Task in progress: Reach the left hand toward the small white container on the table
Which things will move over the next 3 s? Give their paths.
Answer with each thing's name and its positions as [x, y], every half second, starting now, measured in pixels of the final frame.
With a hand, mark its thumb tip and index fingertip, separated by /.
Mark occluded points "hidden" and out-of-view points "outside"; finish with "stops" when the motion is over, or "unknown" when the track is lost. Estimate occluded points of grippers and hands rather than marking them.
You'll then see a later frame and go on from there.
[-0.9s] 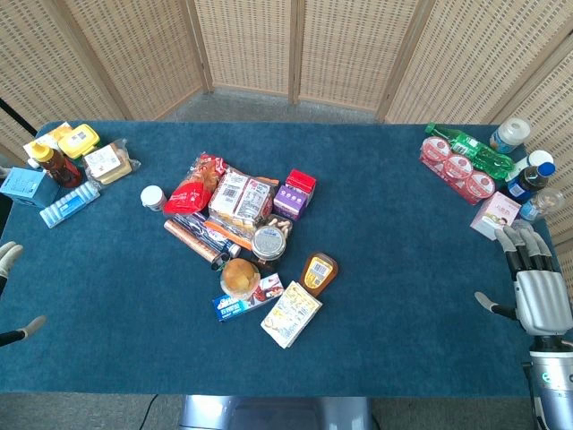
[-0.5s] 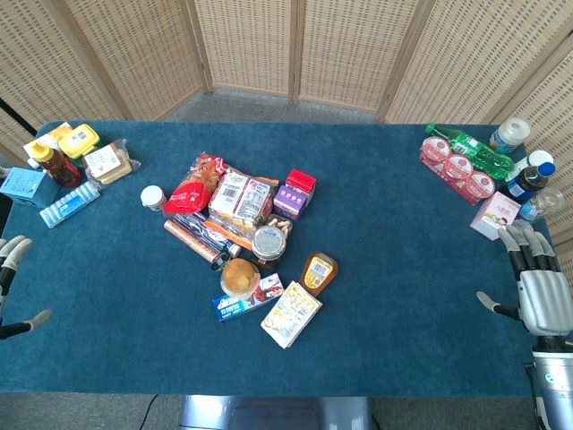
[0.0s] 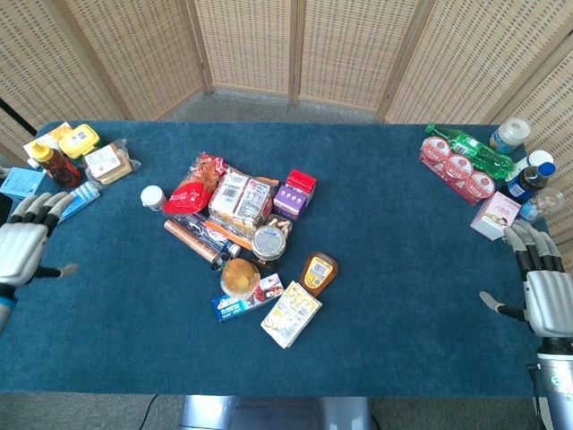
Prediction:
left robot hand: [76, 267]/[73, 196] [109, 230]/[117, 168] [136, 222]/[144, 164] [147, 224]/[154, 170] [156, 222]/[161, 180] [155, 218]/[158, 183] [155, 206]/[155, 171]
right robot hand: [481, 293]/[506, 229] [487, 290]/[514, 226] [493, 288]/[523, 223] [497, 287]/[530, 222] [499, 286]/[535, 221] stops

